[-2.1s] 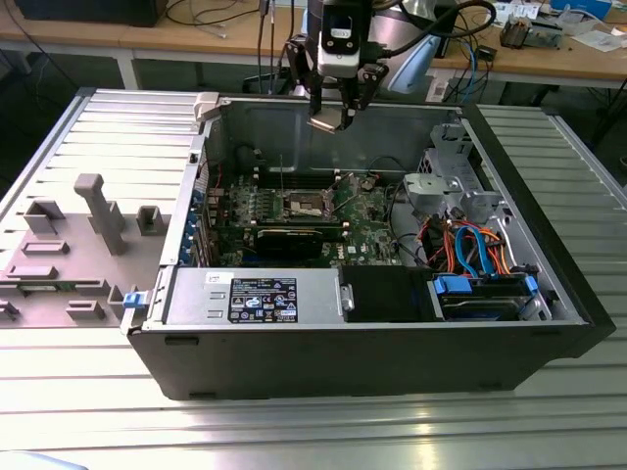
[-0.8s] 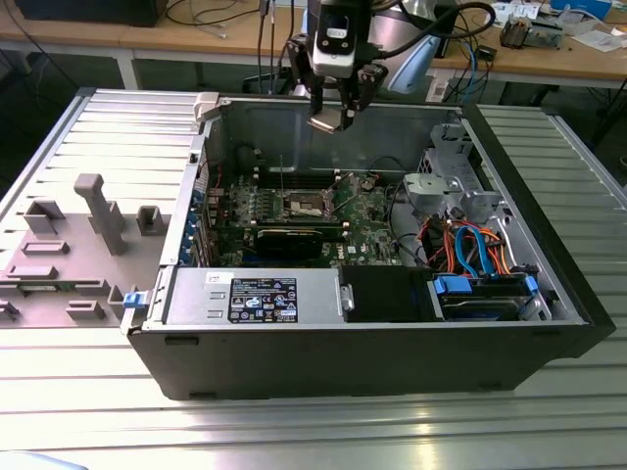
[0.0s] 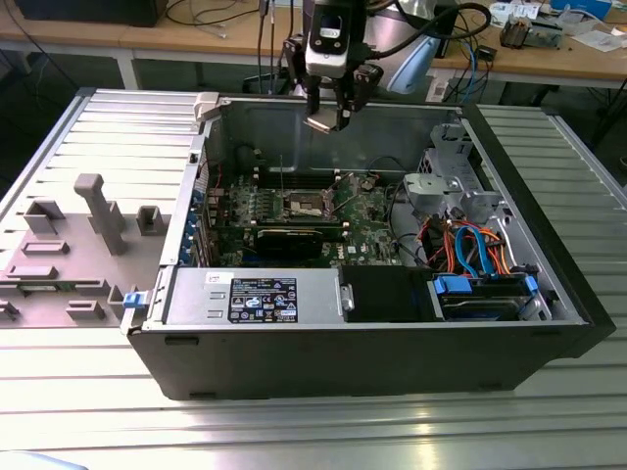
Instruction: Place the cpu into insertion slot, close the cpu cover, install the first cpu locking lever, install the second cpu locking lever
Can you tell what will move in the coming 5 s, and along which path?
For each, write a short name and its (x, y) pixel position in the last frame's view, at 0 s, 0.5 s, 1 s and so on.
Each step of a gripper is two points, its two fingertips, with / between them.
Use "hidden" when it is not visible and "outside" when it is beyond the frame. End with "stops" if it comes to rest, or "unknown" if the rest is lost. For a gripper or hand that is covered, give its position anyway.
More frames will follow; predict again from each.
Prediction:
silver CPU chip: (325, 120) (324, 122) (323, 124) (322, 126) (321, 127) (321, 129) (320, 130) (320, 130) (320, 132) stops
gripper: (339, 128)/(314, 115) (337, 131)/(314, 118) (336, 133)/(313, 119) (334, 136)/(313, 121) (333, 138)/(313, 122) (333, 139)/(314, 123) (332, 140)/(314, 123) (332, 141)/(315, 124) (331, 143)/(316, 126) stops

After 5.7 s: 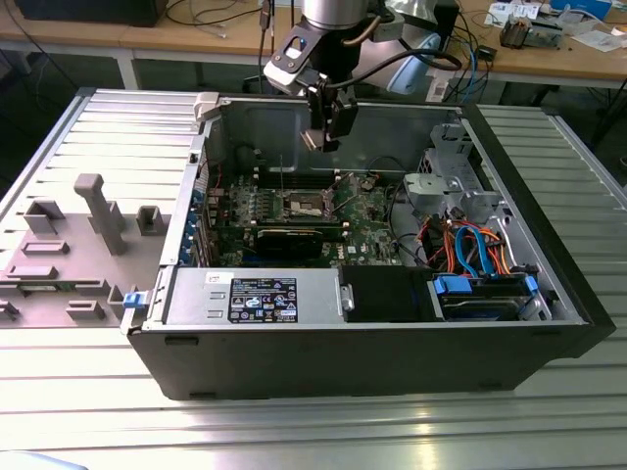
silver CPU chip: (318, 138) (318, 139) (318, 141) (318, 142) (318, 143) (318, 145) (317, 147) (311, 150) (307, 153) stops
gripper: (328, 150)/(317, 132) (328, 150)/(318, 132) (327, 152)/(318, 133) (327, 153)/(319, 135) (326, 155)/(320, 136) (326, 156)/(320, 137) (323, 159)/(320, 140) (317, 162)/(315, 144) (312, 165)/(310, 146) stops

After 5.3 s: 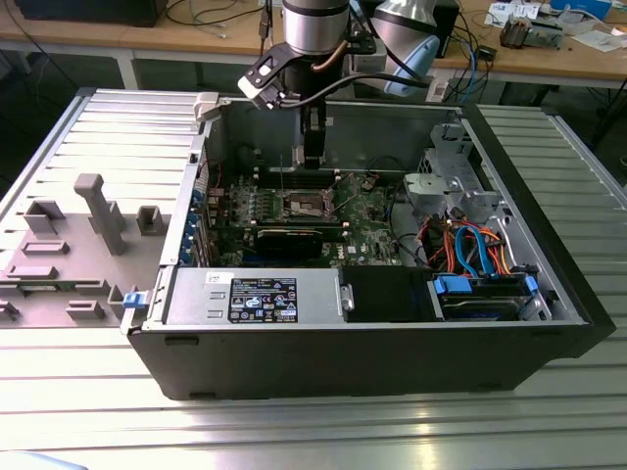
silver CPU chip: (307, 156) (307, 156) (307, 157) (307, 160) (307, 164) (307, 167) (307, 171) (307, 176) (306, 180) (305, 185) (305, 189)
gripper: (311, 168)/(310, 149) (311, 168)/(310, 149) (312, 168)/(310, 149) (312, 172)/(310, 153) (311, 176)/(310, 158) (311, 180)/(310, 161) (311, 183)/(310, 164) (311, 187)/(309, 168) (311, 191)/(309, 172) (310, 195)/(308, 176) (310, 199)/(308, 180)

